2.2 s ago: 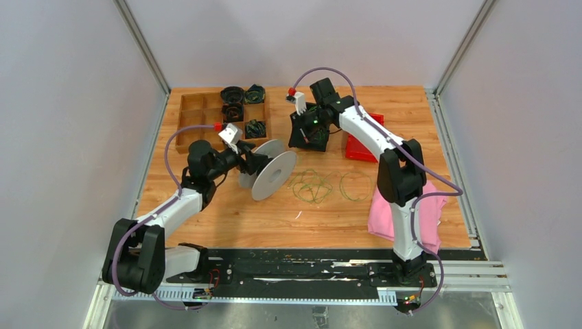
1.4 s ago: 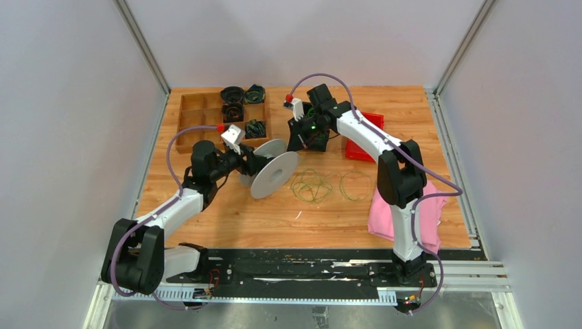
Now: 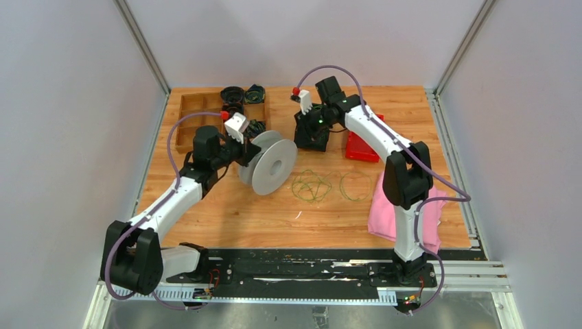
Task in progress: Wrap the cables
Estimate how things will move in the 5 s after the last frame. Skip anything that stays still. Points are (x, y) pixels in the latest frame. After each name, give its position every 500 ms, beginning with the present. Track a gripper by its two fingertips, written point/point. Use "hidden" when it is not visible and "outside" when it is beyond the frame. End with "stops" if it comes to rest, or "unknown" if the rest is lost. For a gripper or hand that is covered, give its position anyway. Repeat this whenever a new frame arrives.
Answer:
grey cable spool: (267, 163) (255, 138) (255, 132) (258, 131) (257, 129) (255, 126) (252, 124) (247, 125) (252, 124) (256, 127) (260, 130)
thin green cable: (326, 186) (321, 183) (315, 180) (308, 178) (305, 178) (303, 180) (300, 182) (292, 192) (288, 192) (287, 189) (291, 183)
robot's left gripper: (260, 147)/(260, 147) (244, 119)/(244, 119) (244, 117)/(244, 117) (246, 116)/(246, 116) (247, 116)/(247, 116) (241, 112)/(241, 112) (236, 112)/(236, 112) (232, 113)/(232, 113) (240, 112)/(240, 112) (247, 112)/(247, 112) (253, 113)/(253, 113)
robot's right gripper: (296, 144)/(298, 142) (304, 131)/(313, 123) (295, 142)/(303, 135) (284, 155)/(290, 151) (278, 156)/(282, 154) (281, 162)/(281, 162) (273, 175)/(273, 175) (261, 184)/(262, 183) (257, 170)/(257, 170) (260, 151)/(261, 150) (278, 125)/(278, 125)

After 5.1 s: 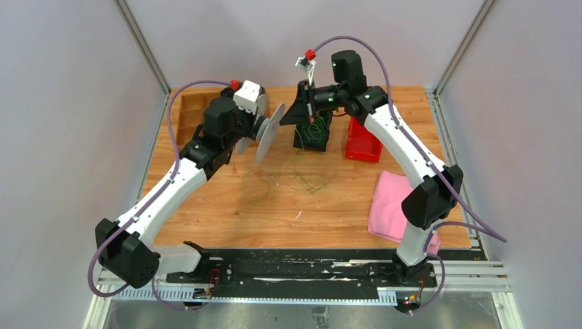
grey cable spool: (260, 130) (260, 130) (260, 126) (263, 113) (262, 106) (260, 107) (255, 112) (256, 123) (260, 131) (263, 137) (270, 141)
thin green cable: (291, 183) (285, 186) (281, 189) (280, 189) (279, 189) (279, 189) (279, 189) (279, 188) (279, 189) (282, 186) (288, 182)
robot's left gripper: (254, 114)/(254, 114) (259, 120)/(259, 120) (252, 111)/(252, 111) (250, 97)/(250, 97) (247, 93)/(247, 93) (246, 93)/(246, 93) (238, 100)/(238, 100) (245, 111)/(245, 111) (252, 113)/(252, 113) (260, 120)/(260, 120) (268, 124)/(268, 124)
robot's right gripper: (281, 122)/(281, 122) (298, 117)/(298, 117) (296, 150)/(299, 147) (275, 171)/(279, 165) (269, 171)/(273, 164) (265, 174)/(268, 170) (267, 178)/(267, 178) (265, 172)/(265, 171) (267, 156)/(267, 156) (276, 137)/(277, 137) (289, 129)/(289, 129)

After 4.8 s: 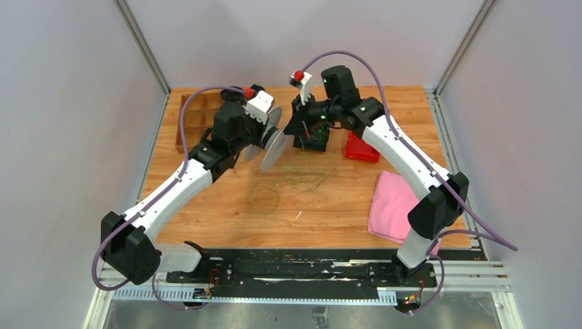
grey cable spool: (268, 141) (273, 143) (275, 142) (277, 143) (280, 142) (282, 141) (280, 138) (277, 131) (272, 123) (259, 122) (246, 122)
thin green cable: (286, 184) (293, 180) (303, 175) (306, 173) (305, 173) (303, 174) (301, 175) (298, 176) (297, 177) (292, 185) (287, 194)
robot's left gripper: (266, 124)/(266, 124) (270, 125)/(270, 125) (271, 125)/(271, 125) (274, 127)/(274, 127) (278, 128)/(278, 128) (275, 125)/(275, 125) (270, 122)/(270, 122) (263, 116)/(263, 116) (258, 109)/(258, 109) (241, 106)/(241, 106) (229, 112)/(229, 112)
robot's right gripper: (285, 132)/(285, 131) (296, 127)/(297, 126) (306, 122)/(307, 122) (314, 119)/(315, 119) (318, 116)/(319, 116) (319, 121)/(320, 121) (315, 133)/(316, 133) (308, 143)/(308, 142) (307, 154)/(308, 154) (302, 160)/(302, 160) (283, 178)/(283, 178)

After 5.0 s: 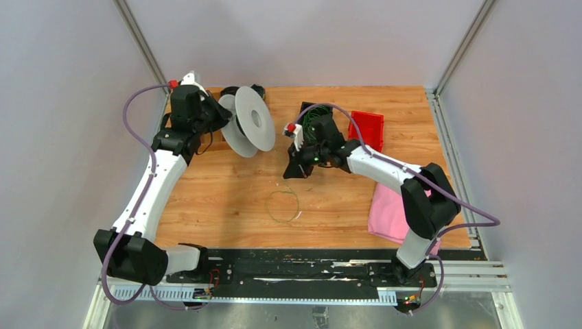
grey cable spool: (246, 122) (249, 123) (256, 125) (261, 121) (261, 121) (261, 125) (260, 128) (256, 126) (255, 125) (255, 123) (251, 120)
thin green cable: (287, 194) (284, 192) (285, 181) (286, 174) (294, 173) (295, 177) (294, 180) (284, 179) (281, 177) (280, 177) (276, 179)
robot's left gripper: (229, 112)/(229, 112) (235, 114)/(235, 114) (244, 114)/(244, 114) (248, 108)/(248, 108) (249, 109)/(249, 109) (249, 112)/(249, 112) (250, 115)/(250, 115) (244, 111)/(244, 111) (243, 112)/(243, 112) (243, 110)/(243, 110) (239, 108)/(239, 108)
robot's right gripper: (284, 177)/(284, 177) (270, 180)/(270, 179) (267, 169)/(267, 168) (272, 147)/(272, 147) (276, 138)/(277, 138) (283, 152)/(283, 151) (286, 158)/(286, 158) (286, 169)/(289, 164) (291, 161)/(295, 157) (283, 165)/(287, 162) (282, 175)/(285, 171)

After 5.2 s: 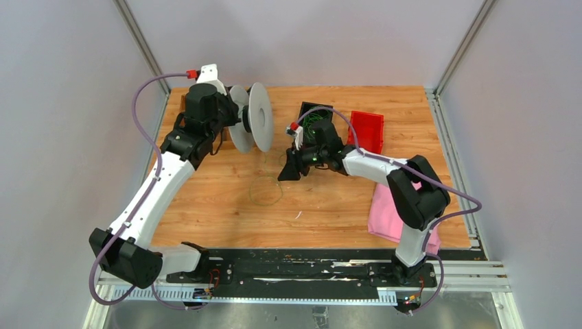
grey cable spool: (250, 118) (252, 114) (255, 110) (252, 108) (247, 106) (233, 103) (229, 104) (230, 104) (238, 109) (247, 119) (248, 124)
thin green cable: (275, 179) (277, 176) (279, 174) (276, 175) (273, 175) (272, 175) (278, 179) (281, 170) (288, 181) (292, 176) (288, 167)
robot's left gripper: (237, 106)/(237, 106) (238, 100)/(238, 100) (240, 97)/(240, 97) (239, 96)/(239, 96) (231, 94)/(231, 94) (216, 93)/(216, 93) (213, 95)/(213, 95) (213, 94)/(213, 94) (224, 99)/(224, 99) (236, 110)/(236, 110) (237, 112)/(237, 112)
robot's right gripper: (279, 178)/(282, 174) (289, 156)/(294, 152) (294, 154)/(299, 150) (291, 163)/(297, 160) (292, 166)/(292, 166) (296, 171)/(297, 170) (301, 187)/(301, 187) (310, 165)/(310, 165) (285, 171)/(285, 171) (275, 156)/(275, 155) (276, 141)/(276, 140)

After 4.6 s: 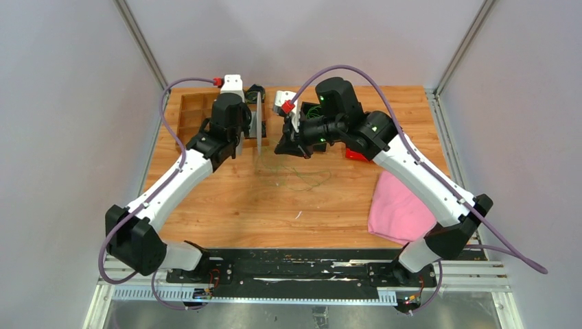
grey cable spool: (250, 122) (248, 124) (251, 127) (256, 133) (262, 138) (266, 146) (269, 148) (272, 150) (274, 150) (274, 147) (272, 138)
thin green cable: (294, 175) (289, 163) (291, 152) (297, 149) (301, 150) (301, 157) (303, 160) (308, 161) (312, 153) (312, 154) (309, 161)
robot's left gripper: (238, 111)/(238, 111) (237, 113)/(237, 113) (242, 113)/(242, 113) (249, 119)/(249, 119) (258, 123)/(258, 123) (265, 130)/(265, 130) (266, 132)/(266, 132) (270, 131)/(270, 131) (271, 135)/(271, 135) (268, 129)/(268, 129) (266, 121)/(266, 121)
robot's right gripper: (274, 152)/(274, 151) (278, 136)/(278, 136) (288, 122)/(288, 121) (296, 114)/(296, 113) (305, 102)/(305, 101) (310, 101)/(310, 100) (310, 109)/(310, 109) (310, 118)/(311, 117) (314, 121)/(314, 121) (329, 126)/(329, 125) (326, 135)/(326, 135)

